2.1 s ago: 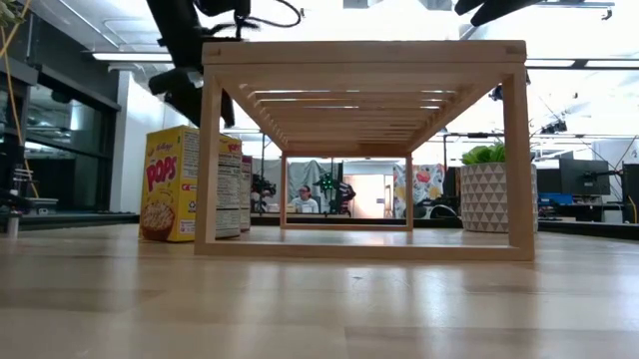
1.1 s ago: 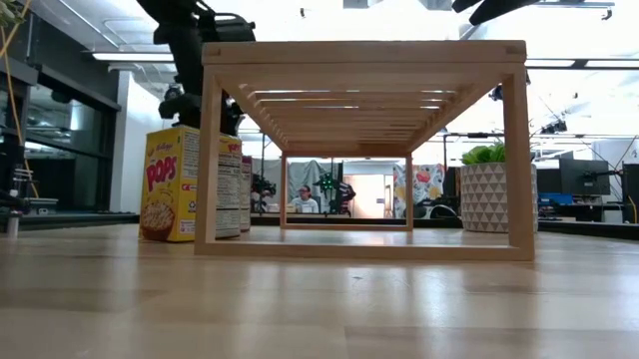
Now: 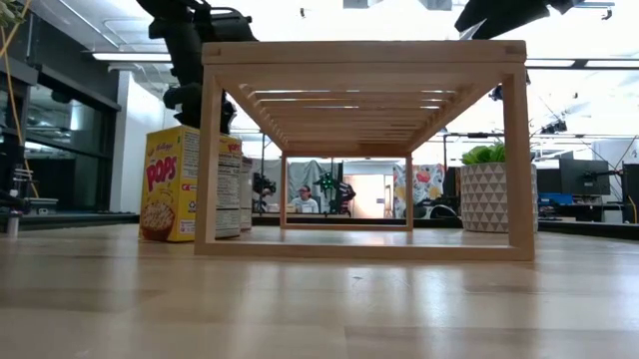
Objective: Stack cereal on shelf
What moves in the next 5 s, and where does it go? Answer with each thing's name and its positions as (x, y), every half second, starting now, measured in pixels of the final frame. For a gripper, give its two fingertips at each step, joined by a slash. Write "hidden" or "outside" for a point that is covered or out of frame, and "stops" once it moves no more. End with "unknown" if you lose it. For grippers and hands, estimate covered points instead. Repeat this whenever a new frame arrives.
purple Raisin Bran cereal box: (232, 193) (231, 192) (232, 192) (232, 192) (232, 192) (230, 192) (228, 192) (237, 175) (275, 112) (313, 48) (339, 8)
robot's left gripper: (227, 154)/(215, 156) (228, 153)/(217, 156) (241, 148)/(234, 151) (238, 148)/(225, 155) (233, 149)/(218, 157) (234, 165)/(216, 175) (230, 179)/(211, 187) (224, 173)/(214, 177) (219, 85)/(217, 92) outside outside

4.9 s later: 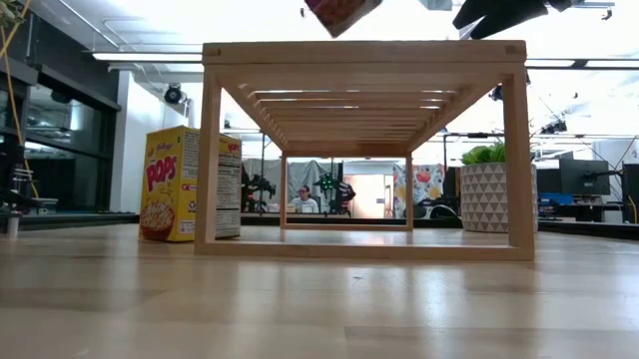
purple Raisin Bran cereal box: (340, 1) (334, 27) (332, 37) (332, 44) (329, 58) (328, 62) (329, 62) (329, 64) stops
robot's left gripper: outside (326, 40)/(323, 39) (327, 49)/(325, 48) (328, 49)/(324, 49) (325, 49)/(320, 54) (327, 48)/(323, 53) (326, 48)/(321, 53) (325, 47)/(320, 55) (322, 44)/(317, 58) (320, 32)/(313, 48) (288, 12)/(292, 14)

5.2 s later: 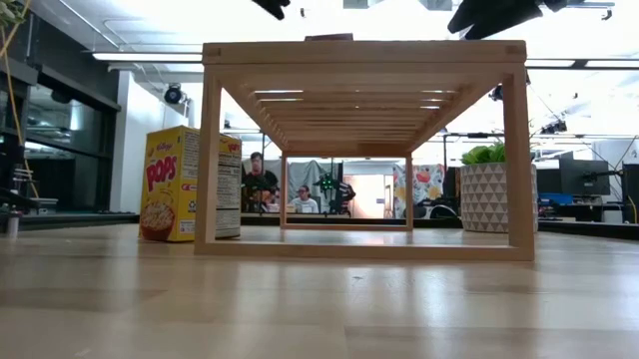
robot's left gripper: (280, 18)/(286, 8) (286, 64)/(292, 50) (315, 90)/(318, 70) (323, 109)/(327, 91) (322, 97)/(325, 84) (327, 80)/(329, 70) (340, 57)/(341, 45) (342, 61)/(349, 54) (329, 53)/(339, 50) (342, 59)/(356, 61) (349, 65)/(364, 64)

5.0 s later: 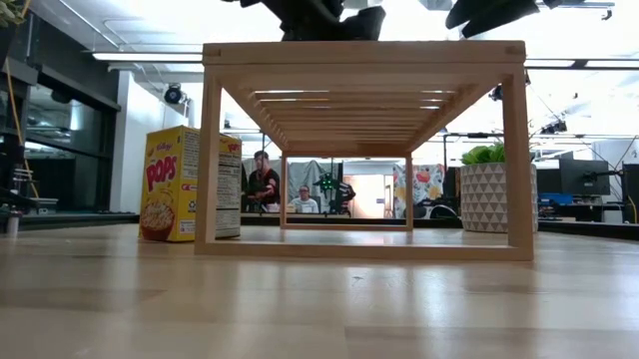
robot's left gripper: (349, 65)/(364, 64) (351, 69)/(369, 67) (351, 67)/(373, 65) (350, 50)/(373, 46) (334, 9)/(354, 4) (303, 52)/(312, 51) (316, 95)/(316, 94) (321, 101)/(321, 101) (328, 99)/(328, 99) (332, 90)/(332, 90) (317, 96)/(317, 96)

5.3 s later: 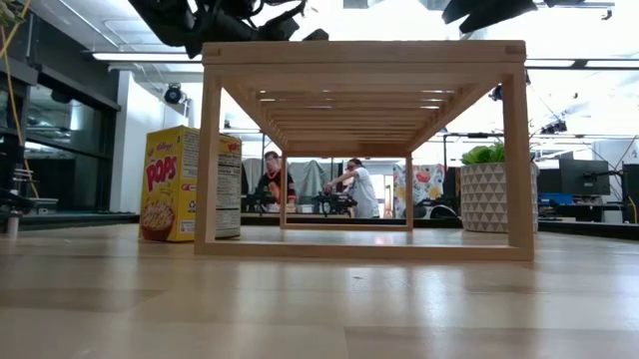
robot's left gripper: (322, 94)/(322, 94) (331, 103)/(331, 103) (337, 102)/(337, 102) (344, 94)/(344, 94) (338, 91)/(338, 91) outside (208, 39)/(205, 27) (190, 89)/(159, 86) (201, 120)/(171, 133) (191, 129)/(160, 143) (179, 134)/(152, 141)

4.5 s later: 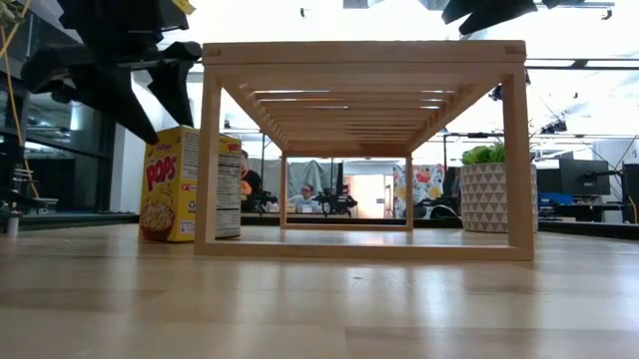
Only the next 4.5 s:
robot's left gripper: (191, 129)/(160, 143) (179, 134)/(152, 141) (166, 118)/(139, 117) (188, 111)/(156, 119) (204, 141)/(174, 155) (198, 135)/(165, 152) (204, 130)/(172, 149) (201, 138)/(168, 155) (194, 143)/(161, 156) (184, 146)/(156, 156)

